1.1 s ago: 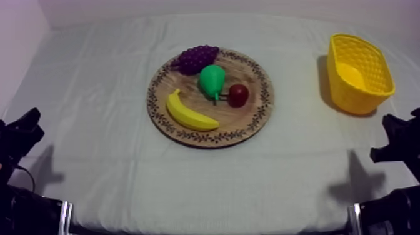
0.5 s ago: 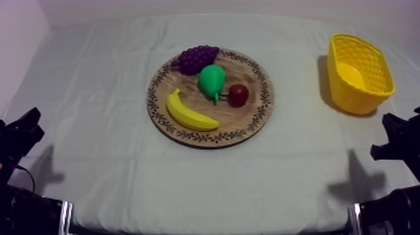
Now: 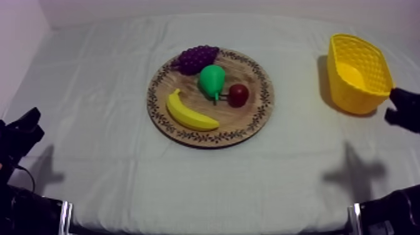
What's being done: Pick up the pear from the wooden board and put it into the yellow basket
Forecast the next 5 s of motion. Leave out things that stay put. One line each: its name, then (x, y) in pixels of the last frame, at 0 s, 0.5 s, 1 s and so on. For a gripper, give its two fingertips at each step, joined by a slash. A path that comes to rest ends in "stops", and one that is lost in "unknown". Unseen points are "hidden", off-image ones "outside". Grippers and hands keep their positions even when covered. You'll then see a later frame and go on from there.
green toy pear: (212, 81) (212, 81) (212, 81) (212, 81) (212, 81) (212, 81) (212, 81) (212, 81) (210, 82) (221, 60) (292, 20)
robot's right gripper: (386, 93)/(387, 93) (388, 33)/(388, 33) outside outside (234, 33)/(234, 33) (205, 46)/(246, 49) (197, 64)/(236, 65) (191, 82)/(227, 81) (192, 89)/(222, 86) (197, 78)/(220, 75) (261, 11)/(287, 15)

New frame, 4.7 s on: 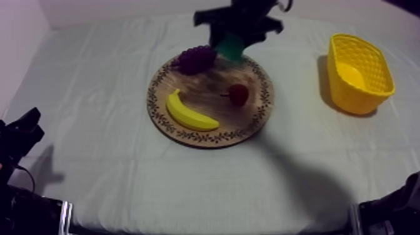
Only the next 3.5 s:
green toy pear: (229, 45) (333, 3) (342, 34) (351, 65) (353, 73) (350, 69) (345, 67) (348, 68)
robot's right gripper: (209, 55)/(235, 53) (306, 3)/(331, 10) (353, 36)/(375, 47) (344, 39)/(379, 55) (370, 11)/(398, 25) (409, 39)/outside (398, 100)/(398, 101) (383, 115)/(384, 115)

